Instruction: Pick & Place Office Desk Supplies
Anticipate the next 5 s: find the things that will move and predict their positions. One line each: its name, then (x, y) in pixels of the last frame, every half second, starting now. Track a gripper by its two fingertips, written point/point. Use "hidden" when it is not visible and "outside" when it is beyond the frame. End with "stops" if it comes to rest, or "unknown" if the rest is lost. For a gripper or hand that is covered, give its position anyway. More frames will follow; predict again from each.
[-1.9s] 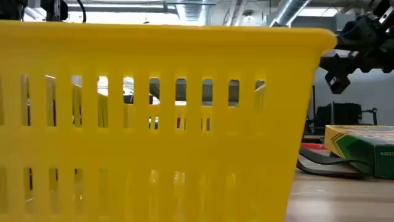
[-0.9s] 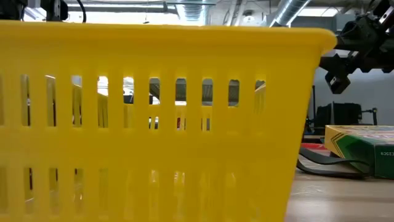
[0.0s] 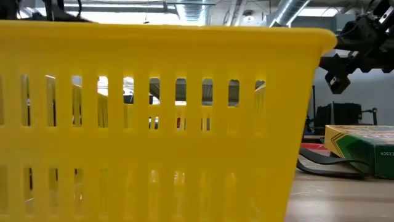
left gripper: (105, 26)/(98, 40) (103, 34)/(95, 49) (102, 40)/(93, 55) (105, 40)/(101, 53) (110, 48)/(107, 55) (111, 48)/(108, 54) (112, 36)/(109, 46) (113, 18)/(110, 35) outside outside outside
right gripper: (300, 52)/(305, 44) (300, 52)/(305, 44) (300, 52)/(305, 44) (300, 52)/(305, 44) (300, 52)/(305, 44) (307, 30)/(310, 28) (312, 15)/(313, 14) (311, 17)/(319, 2) outside outside outside

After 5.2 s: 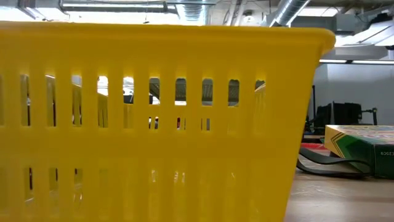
left gripper: outside outside outside outside (118, 15)/(88, 22) (111, 43)/(80, 52) (102, 71)/(68, 77) (100, 79)/(66, 84) (99, 88)/(65, 91) stops
right gripper: outside outside (232, 11)/(238, 13) (225, 3)/(233, 4) (212, 4)/(225, 7) (206, 46)/(237, 52) (200, 71)/(243, 74) (196, 86)/(243, 89) (192, 102)/(243, 105) (197, 111)/(242, 114) (210, 111)/(235, 114)

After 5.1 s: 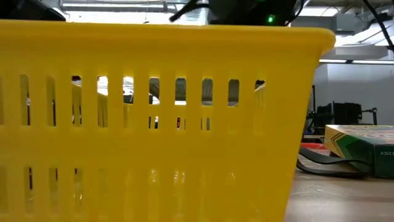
yellow plastic basket: (151, 128) (151, 128) (151, 128) (151, 128) (151, 128) (151, 128) (151, 128) (151, 128) (136, 128) (127, 127) (127, 127)
light blue and green illustrated crayon box: hidden hidden (217, 26) hidden (182, 3) (173, 10) (168, 18) (176, 35) (162, 59) (152, 74) (147, 79)
left gripper: (98, 89)/(65, 93) (102, 64)/(70, 70) (103, 37)/(77, 44) (97, 14)/(91, 12) outside outside outside outside outside outside outside
right gripper: (212, 111)/(234, 114) (216, 56)/(234, 60) (219, 12)/(234, 16) outside outside outside outside outside (145, 28)/(175, 34) (142, 29)/(174, 36) (138, 31)/(172, 40)

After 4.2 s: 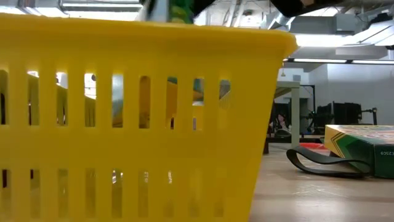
yellow plastic basket: (126, 128) (127, 127) (127, 126) (128, 126) (129, 126) (130, 126) (130, 126) (130, 126) (130, 126) (130, 126) (138, 126)
light blue and green illustrated crayon box: (155, 71) (150, 76) (145, 81) (140, 86) (158, 101) (170, 112) (172, 113) (172, 113) (172, 113) (172, 113) (182, 113)
left gripper: outside outside outside outside outside outside (91, 17)/(62, 22) (85, 45)/(54, 54) outside outside outside
right gripper: (145, 28)/(175, 34) (141, 30)/(173, 38) (136, 32)/(171, 42) (132, 34)/(169, 46) (127, 20)/(178, 41) (131, 24)/(182, 42) (163, 23)/(189, 29) outside outside outside outside

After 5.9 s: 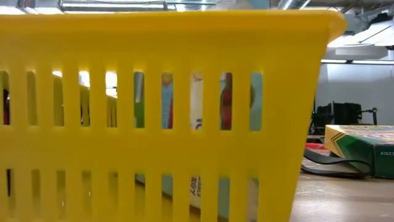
yellow plastic basket: (154, 125) (159, 125) (160, 125) (160, 125) (160, 125) (160, 125) (160, 125) (160, 125) (160, 125) (155, 125) (131, 126)
light blue and green illustrated crayon box: (200, 112) (202, 112) (202, 112) (202, 112) (202, 112) (202, 112) (202, 112) (202, 112) (206, 112) (203, 110) (165, 103)
left gripper: outside outside outside (55, 23)/(33, 26) (67, 41)/(40, 45) (62, 48)/(38, 52) (56, 54)/(37, 60) stops
right gripper: outside outside outside outside outside outside (137, 15)/(188, 31) (141, 30)/(188, 41) (149, 48)/(192, 54) (154, 61)/(193, 64) (141, 56)/(171, 62)

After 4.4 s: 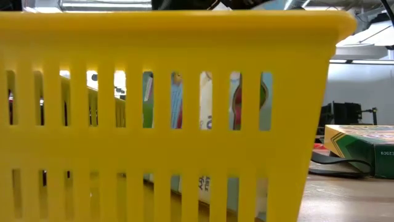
yellow plastic basket: (160, 125) (136, 126) (124, 127) (120, 127) (115, 127) stops
light blue and green illustrated crayon box: (211, 111) (172, 104) (142, 106) (118, 114) (94, 122) (90, 123) stops
right gripper: (157, 62)/(197, 65) (144, 57)/(175, 63) (129, 57)/(158, 63) (114, 59)/(143, 65) (99, 61)/(129, 67) outside outside outside outside outside outside

